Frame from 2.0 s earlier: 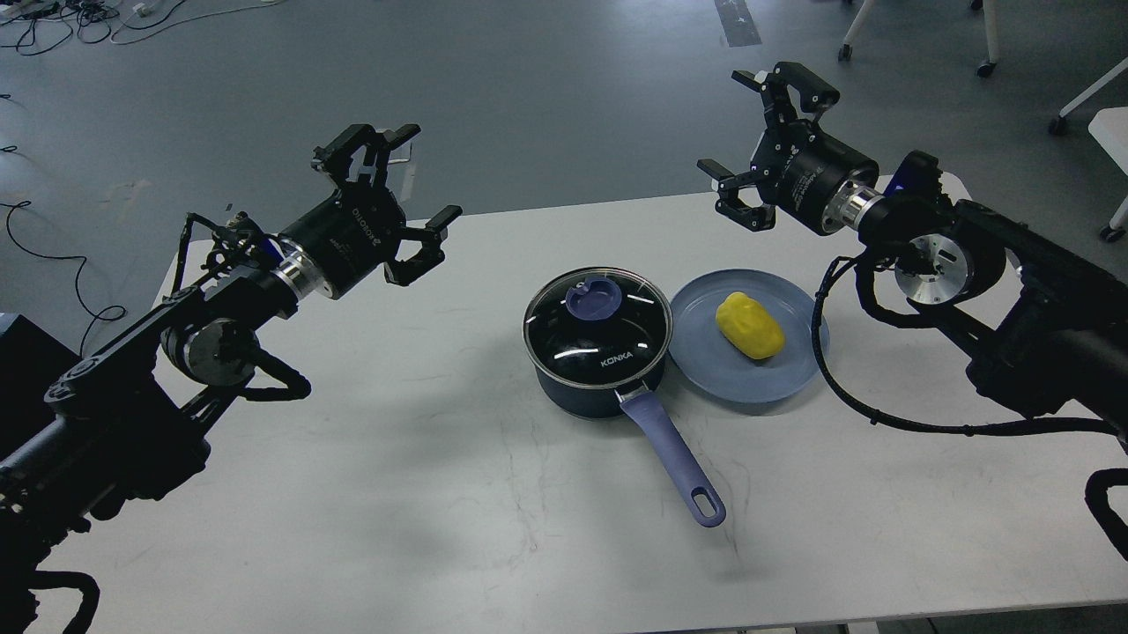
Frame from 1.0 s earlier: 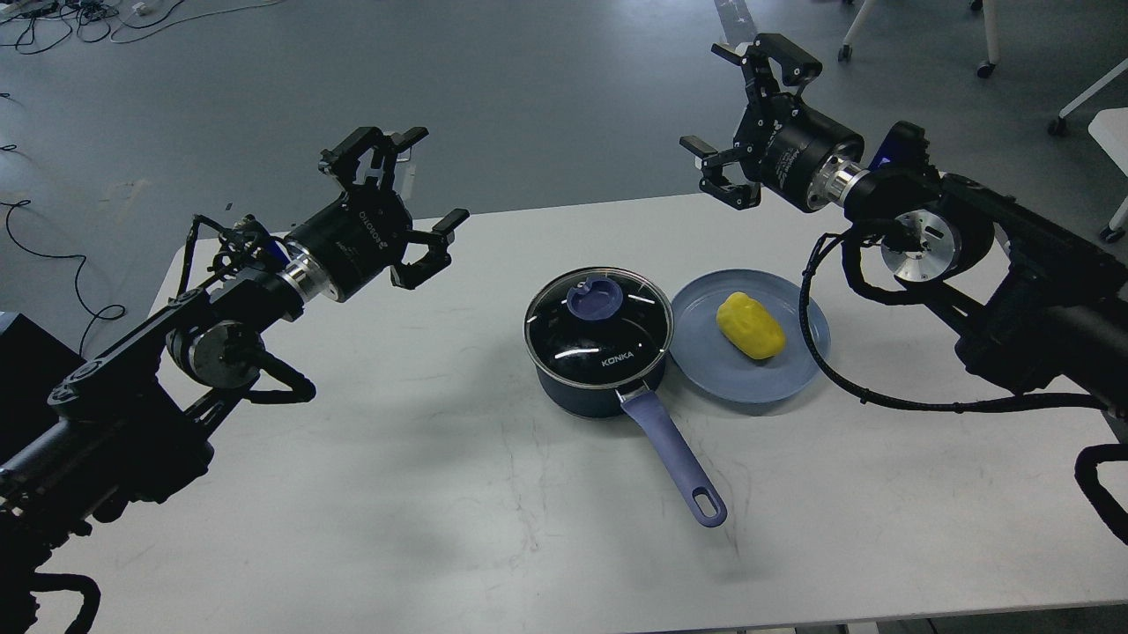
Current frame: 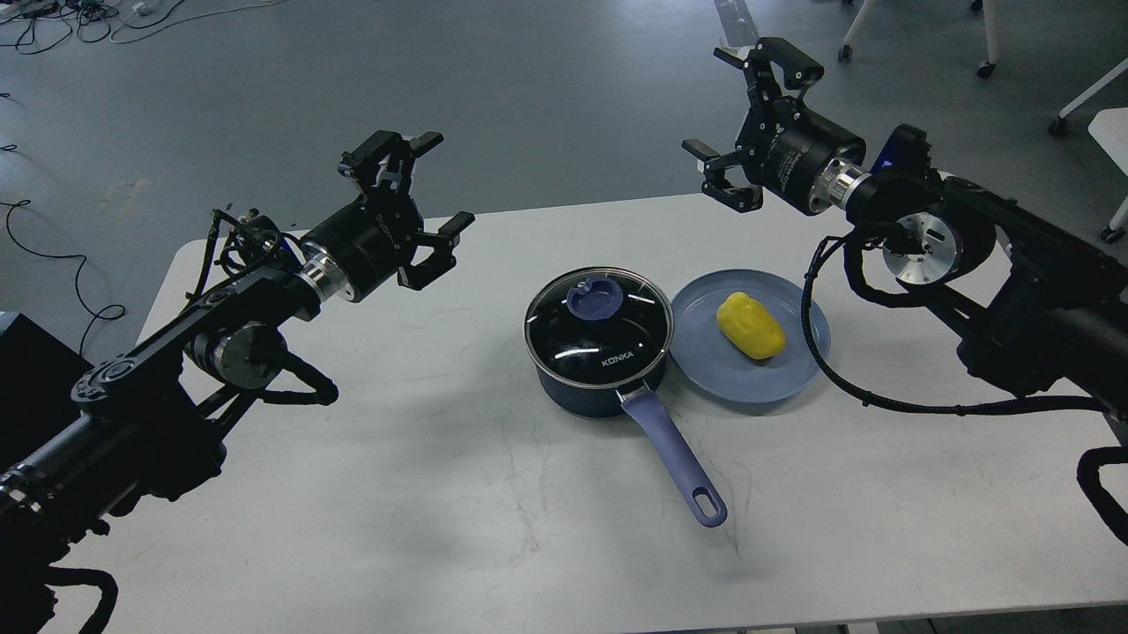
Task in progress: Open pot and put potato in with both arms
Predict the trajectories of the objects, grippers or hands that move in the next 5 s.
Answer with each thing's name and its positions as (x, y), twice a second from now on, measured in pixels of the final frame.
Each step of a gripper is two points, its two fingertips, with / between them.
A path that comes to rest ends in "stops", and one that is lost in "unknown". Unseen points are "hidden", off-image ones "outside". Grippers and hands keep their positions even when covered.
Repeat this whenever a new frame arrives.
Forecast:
glass lid with blue knob: (598, 328) (598, 328) (598, 328) (598, 328) (598, 327) (599, 324) (574, 293) (499, 314) (392, 376) (390, 391) (398, 394)
robot's left gripper: (438, 131)/(469, 205) (517, 78)/(485, 109) (659, 291)/(612, 238) (643, 321)/(598, 271) (635, 335)/(591, 286) (621, 314)/(607, 299) (608, 299)/(596, 285) (456, 266)/(442, 253) (389, 366)/(374, 355) (417, 387)/(386, 367) (428, 358)/(377, 336)
robot's right gripper: (713, 51)/(682, 136) (763, 14)/(721, 102) (876, 13)/(827, 97) (928, 5)/(870, 88) (929, 10)/(871, 93) (927, 19)/(871, 101) (926, 34)/(871, 115) (922, 33)/(868, 114) (927, 30)/(872, 111) (947, 29)/(892, 111) (953, 27)/(897, 109)

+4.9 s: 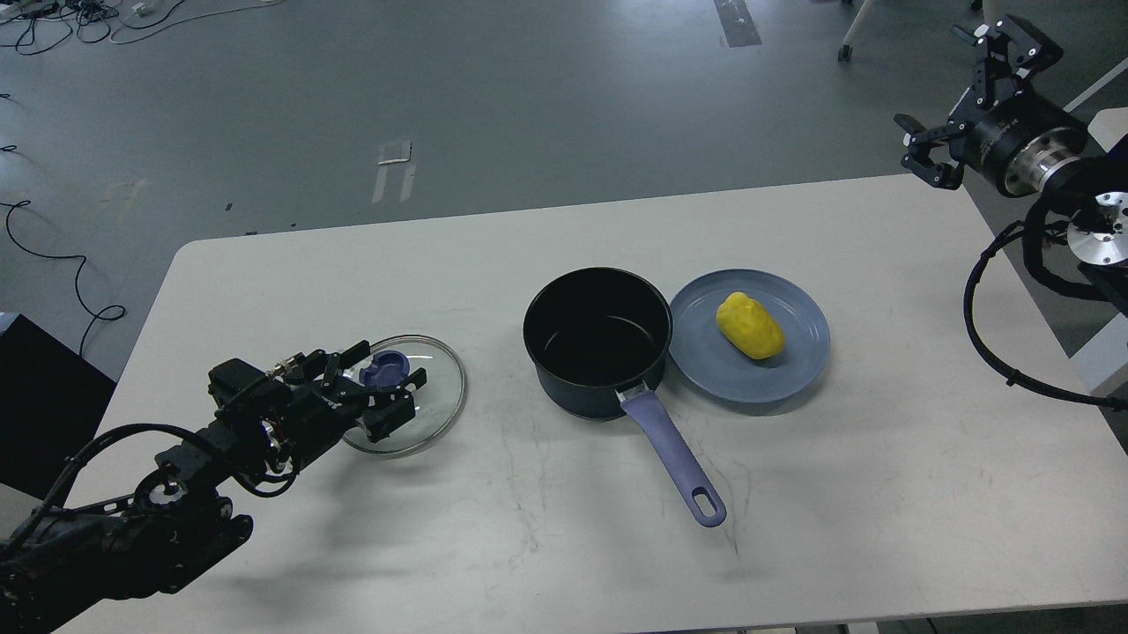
yellow potato: (749, 326) (749, 326) (749, 326) (749, 326) (749, 326) (749, 326) (749, 326) (745, 325) (736, 245) (671, 180) (610, 261)
robot's left gripper: (431, 376)/(380, 351) (377, 133)/(338, 151) (376, 5)/(401, 91) (399, 64)/(453, 142) (388, 75)/(444, 151) (392, 101)/(443, 176) (391, 103)/(443, 177) (390, 112)/(439, 186) stops
robot's right gripper: (953, 27)/(897, 109) (931, 28)/(880, 112) (883, 21)/(848, 107) (823, 53)/(827, 127) (779, 195)/(832, 185) (756, 301)/(802, 277) (728, 322)/(771, 297) (721, 344)/(735, 334) (707, 274)/(717, 266) (661, 174)/(669, 166) (587, 276)/(594, 267)

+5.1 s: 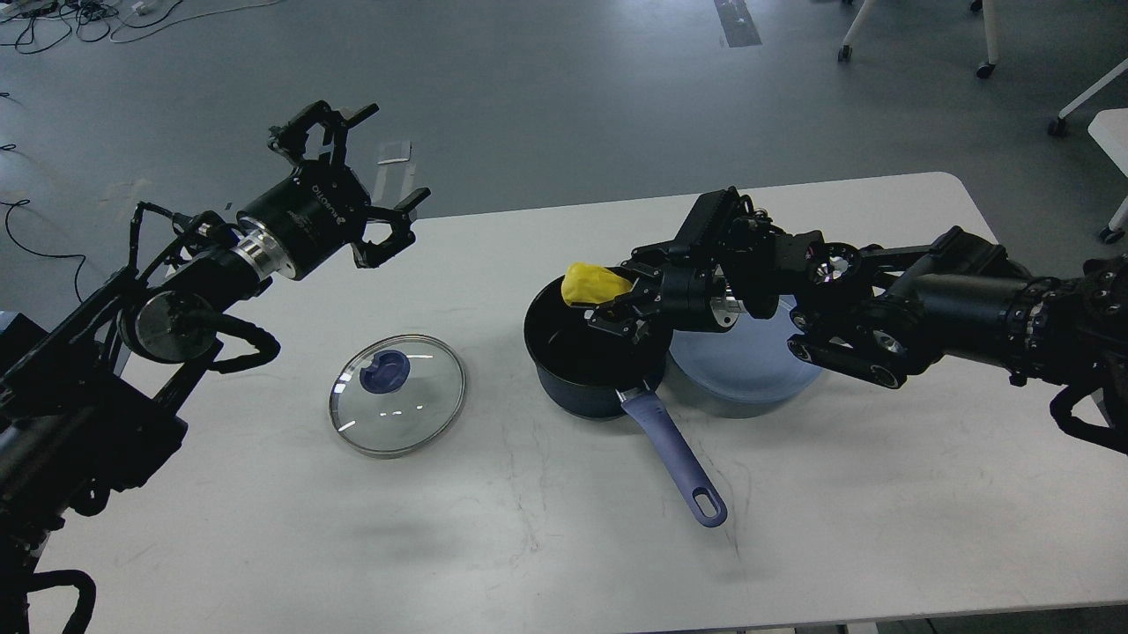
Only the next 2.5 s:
yellow potato: (598, 287) (586, 323) (574, 360) (588, 367) (599, 369) (604, 370)
robot's left gripper: (375, 106)/(426, 181) (369, 105)/(420, 181) (385, 107)/(435, 183) (407, 117)/(457, 190) (392, 147)/(443, 214) unknown
robot's right gripper: (581, 299)/(588, 289) (565, 348)/(596, 292) (567, 150)/(617, 145) (710, 15)/(691, 98) (711, 62)/(686, 142) unknown

